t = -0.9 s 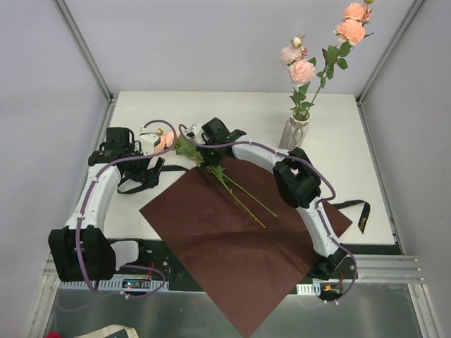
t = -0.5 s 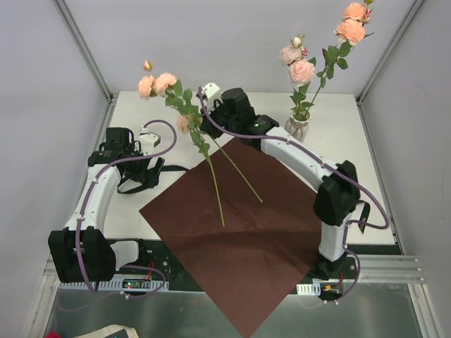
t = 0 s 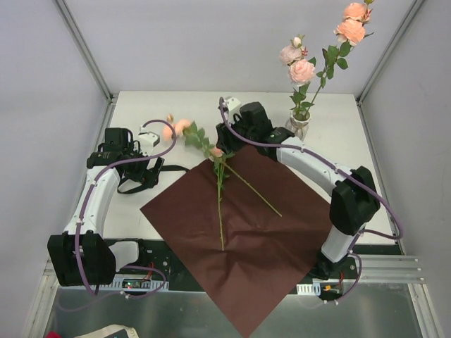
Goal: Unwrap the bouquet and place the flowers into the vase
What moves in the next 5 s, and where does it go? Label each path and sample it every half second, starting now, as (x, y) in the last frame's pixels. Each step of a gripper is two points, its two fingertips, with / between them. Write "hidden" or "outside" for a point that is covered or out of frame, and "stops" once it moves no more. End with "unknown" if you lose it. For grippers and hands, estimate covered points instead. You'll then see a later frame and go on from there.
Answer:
long peach rose stem: (216, 160) (215, 163) (215, 163) (215, 163) (216, 163) (213, 150) (217, 81) (310, 28) (320, 39) (326, 55) (326, 67)
robot's left gripper: (134, 170)/(157, 181) (134, 170)/(157, 181) (133, 169)/(155, 181) (133, 169)/(155, 181) (133, 169)/(155, 181) (132, 168)/(154, 180) (130, 165)/(153, 178) (129, 164)/(152, 176) stops
robot's right gripper: (217, 145)/(226, 139) (226, 170)/(235, 162) (224, 174)/(229, 168) (226, 175)/(232, 167) (229, 176)/(232, 172) (233, 172)/(233, 172) (232, 110)/(233, 110) (302, 40)/(303, 40) (328, 53)/(328, 53) (318, 68)/(328, 69) (286, 92)/(305, 91)

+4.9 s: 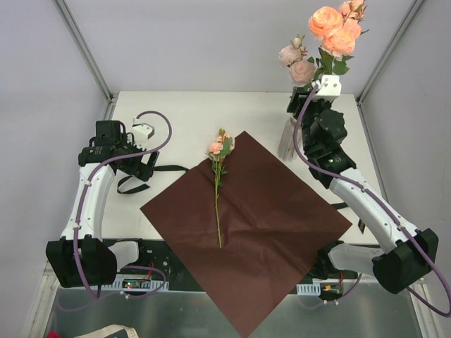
short peach rose stem: (219, 183) (219, 183) (219, 183) (220, 164) (221, 145) (255, 101) (314, 49) (313, 66) (312, 82) (311, 95) (309, 107)
robot's right gripper: (295, 87)/(313, 88) (223, 146)/(242, 136) (213, 169)/(230, 161) (212, 176)/(226, 172) (217, 171)/(218, 171) (242, 77)/(243, 76) (302, 39)/(303, 39) (319, 39)/(320, 39) (303, 65)/(326, 65) (315, 97)/(347, 101) (298, 139)/(327, 141)

